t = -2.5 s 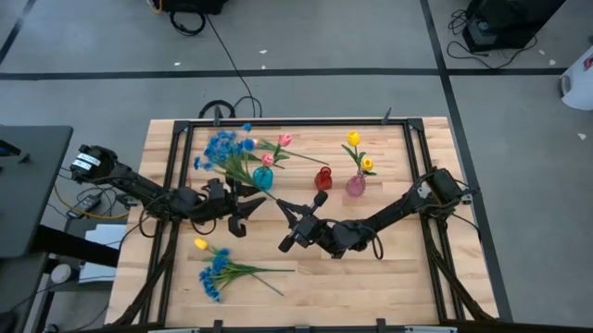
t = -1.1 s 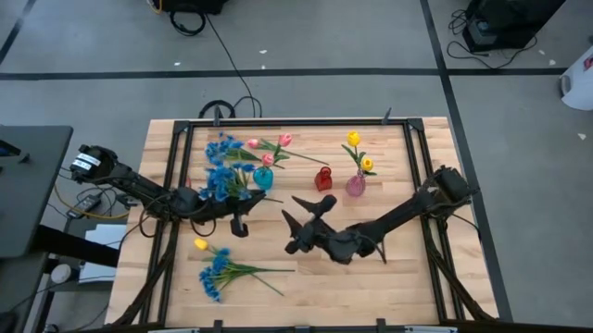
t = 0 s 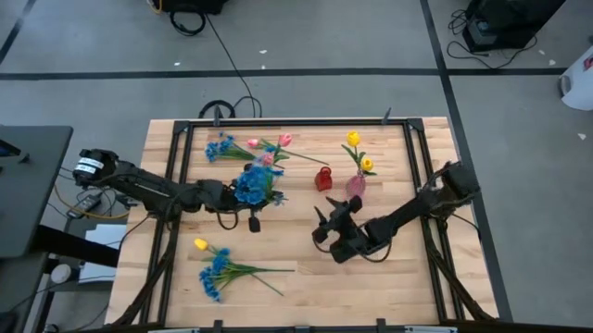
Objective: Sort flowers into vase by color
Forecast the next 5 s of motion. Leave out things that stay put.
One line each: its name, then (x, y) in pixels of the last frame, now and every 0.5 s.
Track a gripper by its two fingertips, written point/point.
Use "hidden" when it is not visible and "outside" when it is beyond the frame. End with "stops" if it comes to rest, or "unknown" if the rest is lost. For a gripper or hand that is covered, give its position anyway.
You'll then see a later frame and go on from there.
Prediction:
blue flower bunch: (257, 185) (289, 176) (319, 166) (325, 160) (326, 159) (327, 155) (326, 154) (324, 158) (322, 164) stops
robot's left gripper: (283, 194)/(283, 196) (314, 187)/(314, 189) (334, 174)/(335, 176) (336, 165)/(337, 167) (334, 163)/(335, 165) (332, 159)/(333, 161) (331, 164)/(334, 170) (319, 168)/(323, 178) (307, 189)/(310, 199) (278, 229)/(277, 240) (266, 263)/(266, 274)
robot's right gripper: (315, 205)/(326, 196) (329, 203)/(338, 195) (333, 211)/(341, 201) (335, 220)/(341, 209) (335, 220)/(341, 209) (334, 221)/(340, 210) (334, 221)/(340, 211) (334, 221)/(340, 210) (333, 222)/(339, 211) (333, 223)/(338, 212) (328, 227)/(333, 216)

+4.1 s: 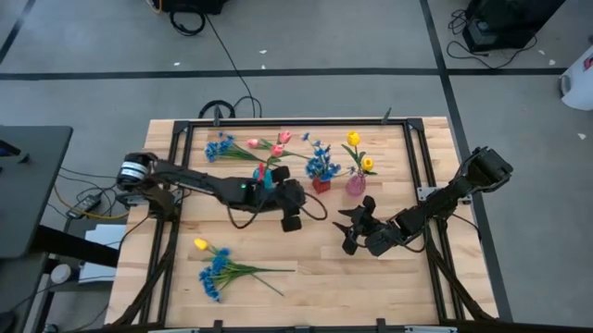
blue flower bunch: (232, 274) (232, 274) (232, 274) (229, 274) (231, 275) (230, 274) (230, 266) (249, 249) (267, 237) (271, 228) (272, 216)
yellow tulip: (233, 265) (233, 265) (233, 265) (232, 265) (232, 265) (232, 264) (231, 258) (243, 242) (257, 233) (263, 227) (263, 223)
robot's left gripper: (304, 191)/(306, 201) (271, 239)/(270, 250) (264, 265)/(264, 276) (256, 268)/(256, 279) (258, 263)/(258, 274) (255, 261)/(255, 271) (254, 258)/(254, 259) (268, 241)/(267, 243) (290, 233)/(290, 235) (295, 227)/(295, 229) (296, 224)/(297, 229)
robot's right gripper: (333, 222)/(339, 211) (332, 223)/(338, 212) (328, 226)/(332, 215) (327, 227)/(331, 216) (327, 228)/(331, 216) (327, 229)/(331, 217) (325, 235)/(327, 222) (319, 238)/(321, 224) (318, 238)/(318, 225) (317, 231)/(318, 224) (317, 220)/(317, 219)

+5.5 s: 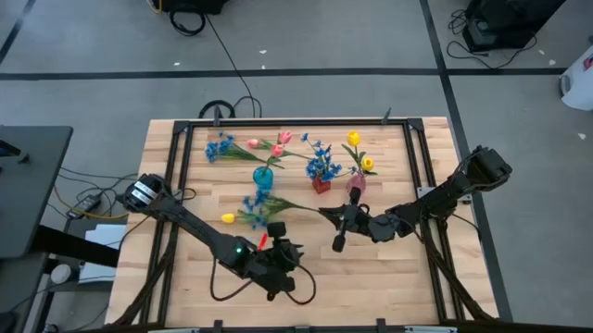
blue flower bunch: (271, 206) (269, 196) (269, 197) (269, 199) (267, 207) (274, 210) (281, 204) (290, 195) (304, 200) (298, 194) (298, 185)
robot's left gripper: (303, 245)/(304, 251) (313, 238)/(314, 244) (311, 211)/(313, 218) (312, 205)/(315, 219) (314, 205)/(316, 211) (317, 204)/(318, 207) (313, 200)/(314, 202) (317, 196)/(318, 198) (323, 203)/(323, 205) (321, 186)/(321, 188) (320, 177)/(321, 179)
robot's right gripper: (319, 210)/(319, 209) (326, 208)/(327, 207) (337, 213)/(338, 211) (337, 219)/(337, 217) (333, 218)/(335, 213) (339, 224)/(347, 204) (320, 233)/(323, 216) (316, 204)/(325, 191) (314, 199)/(324, 188) (318, 206)/(326, 193) (317, 208)/(325, 196)

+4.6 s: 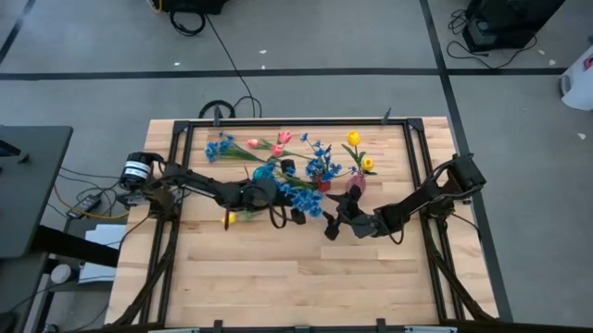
blue flower bunch: (322, 166) (326, 166) (329, 168) (331, 182) (333, 198) (333, 201) (333, 203) (333, 203) (331, 203) (327, 203) (325, 203)
blue flower bunch: (296, 191) (299, 184) (301, 177) (302, 176) (306, 182) (308, 187) (310, 189) (311, 189) (311, 190) stops
red vase: (322, 182) (322, 183) (321, 186) (319, 196) (316, 206) stops
robot's left gripper: (320, 183)/(321, 185) (320, 175)/(321, 177) (322, 177)/(323, 179) (322, 186)/(322, 188) (322, 201)/(322, 203) (320, 198)/(320, 208) (313, 193)/(313, 205) (315, 191)/(315, 203) (316, 194)/(316, 207) (295, 200)/(294, 212) (274, 212)/(274, 223)
robot's right gripper: (317, 207)/(326, 195) (317, 209)/(325, 196) (316, 212)/(322, 200) (317, 216)/(323, 204) (321, 224)/(327, 211) (321, 223)/(327, 210) (321, 224)/(327, 211) (321, 224)/(326, 211) (321, 224)/(326, 211) (324, 224)/(329, 211) (332, 227)/(336, 213)

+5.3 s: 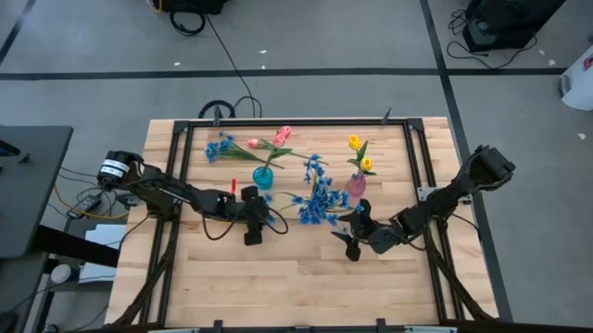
yellow tulip: (258, 218) (261, 219) (268, 228) (275, 236) (276, 231) (276, 214) (275, 203) (275, 202) (276, 205) (274, 201) (272, 208)
robot's left gripper: (268, 212)/(269, 223) (266, 216)/(267, 221) (274, 234)/(274, 237) (281, 237)/(281, 239) (284, 233)/(284, 237) (288, 240)/(288, 249) (291, 219)/(294, 227) (291, 208)/(296, 220) (294, 213)/(298, 224) (295, 217)/(299, 227) (288, 232)/(291, 243)
robot's right gripper: (331, 232)/(336, 218) (332, 237)/(335, 224) (331, 247)/(333, 233) (330, 245)/(331, 236) (330, 240)/(330, 240) (330, 231)/(331, 231) (328, 227)/(329, 227) stops

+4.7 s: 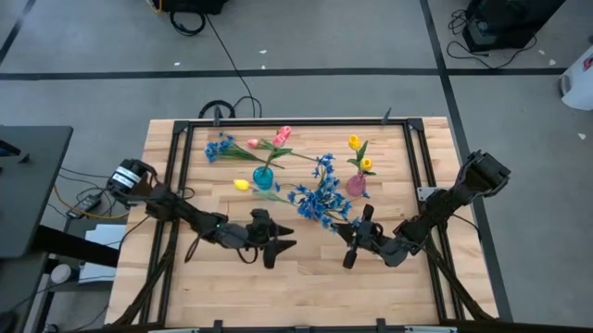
yellow tulip: (273, 199) (271, 216) (271, 204) (270, 201) (272, 196) (273, 193) (274, 195) (274, 196) (272, 202) (267, 213) (241, 218)
robot's left gripper: (294, 231)/(297, 242) (287, 234)/(291, 244) (287, 222)/(290, 236) (306, 201)/(307, 217) (308, 190)/(310, 206) (310, 195)/(310, 199) (307, 195)/(307, 195) (314, 196)/(314, 197) (317, 219)/(316, 220) (303, 221)/(303, 222) (284, 231)/(283, 232)
robot's right gripper: (331, 225)/(331, 224) (328, 233)/(329, 233) (336, 232)/(336, 231) (335, 226)/(336, 225) (335, 224)/(335, 223) (336, 228)/(338, 218) (352, 226)/(360, 205) (371, 210)/(381, 194) (353, 268)/(350, 249) (359, 226)/(364, 213) (361, 190)/(372, 180)

